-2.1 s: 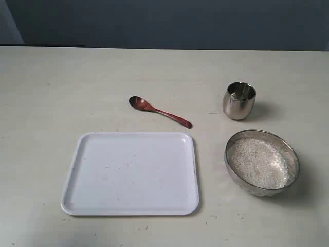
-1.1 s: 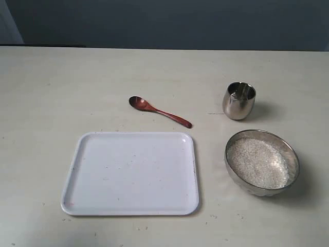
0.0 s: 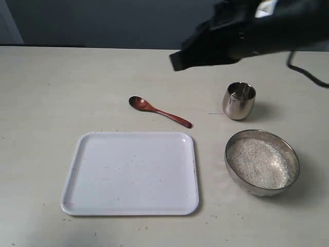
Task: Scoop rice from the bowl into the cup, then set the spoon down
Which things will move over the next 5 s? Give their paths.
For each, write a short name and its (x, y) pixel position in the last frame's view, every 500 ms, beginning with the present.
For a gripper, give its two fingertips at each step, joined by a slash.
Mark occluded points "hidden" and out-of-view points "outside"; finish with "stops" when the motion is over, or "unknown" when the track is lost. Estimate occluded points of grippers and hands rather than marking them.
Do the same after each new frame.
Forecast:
red-brown wooden spoon: (159, 111) (159, 111) (159, 111) (160, 109) (161, 103) (181, 98) (212, 95) (263, 121) (293, 143) (301, 151) (301, 161)
robot's right gripper: (189, 47)/(189, 47) (183, 96)/(187, 91) (176, 111)/(184, 97) (177, 125)/(185, 111) (178, 120)/(181, 114) (195, 101)/(198, 94) (212, 88)/(216, 79) (305, 137)/(310, 126) outside outside outside

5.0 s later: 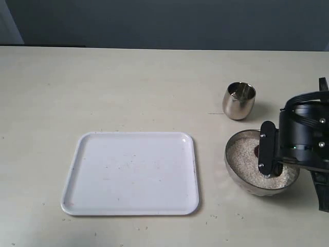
red-brown wooden spoon: (301, 161) (293, 163) (288, 162) (280, 159) (280, 161) (286, 164) (286, 164) (282, 156) (277, 147) (279, 124) (278, 105)
robot's right gripper: outside outside (326, 174)/(327, 163) (311, 173)/(313, 162) (313, 178)/(316, 167) (324, 186)/(328, 175) (324, 187)/(328, 176) (316, 180)/(321, 170) (308, 171)/(313, 161) (305, 154)/(311, 145) (304, 125)/(312, 118)

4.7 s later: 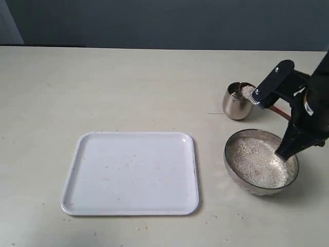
red-brown wooden spoon: (280, 112) (277, 101) (275, 90) (273, 90) (272, 92) (272, 90) (272, 87) (274, 87) stops
robot's right gripper: (304, 139)/(311, 131) (293, 121)/(300, 113) (299, 113)/(305, 106) (293, 111)/(298, 104) (290, 108)/(294, 101) (294, 107)/(299, 99) (295, 103)/(300, 95) (298, 103)/(302, 95) (300, 106)/(305, 98) (296, 103)/(300, 95) (299, 103)/(304, 94)

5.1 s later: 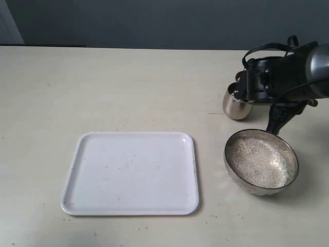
red-brown wooden spoon: (276, 89) (276, 90) (275, 85) (276, 84) (276, 82) (276, 81) (277, 80) (278, 80) (278, 79) (278, 77) (278, 76)
robot's right gripper: (299, 102)/(304, 94) (302, 102)/(306, 93) (302, 97)/(306, 88) (302, 96)/(306, 87) (303, 94)/(307, 85) (303, 91)/(307, 83) (304, 90)/(308, 82) (307, 90)/(311, 81) (306, 89)/(311, 80) (307, 86)/(311, 77) (309, 82)/(313, 73)

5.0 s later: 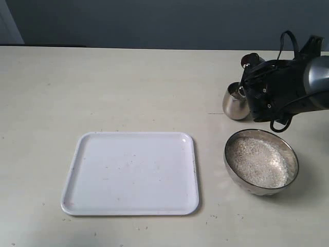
red-brown wooden spoon: (278, 76) (276, 76) (275, 76) (276, 79) (275, 83) (270, 84) (267, 85) (263, 89) (263, 89) (265, 87) (269, 85)
robot's right gripper: (309, 82)/(313, 73) (303, 80)/(307, 71) (301, 84)/(305, 75) (306, 93)/(310, 84) (308, 92)/(312, 83) (302, 93)/(306, 84) (298, 93)/(301, 84) (292, 97)/(295, 88) (292, 97)/(295, 88) (294, 91)/(298, 83) (295, 91)/(298, 83)

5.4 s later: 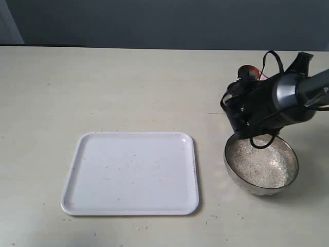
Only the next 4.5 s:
red-brown wooden spoon: (272, 84) (270, 85) (270, 81) (270, 82) (273, 81) (274, 82) (269, 83) (271, 80) (283, 78) (285, 97)
robot's right gripper: (302, 94)/(306, 86) (302, 95)/(306, 86) (300, 94)/(304, 86) (302, 90)/(305, 81) (305, 93)/(309, 84) (306, 99)/(310, 90) (303, 91)/(305, 81) (304, 87)/(306, 78) (314, 93)/(318, 83) (313, 117)/(319, 107)

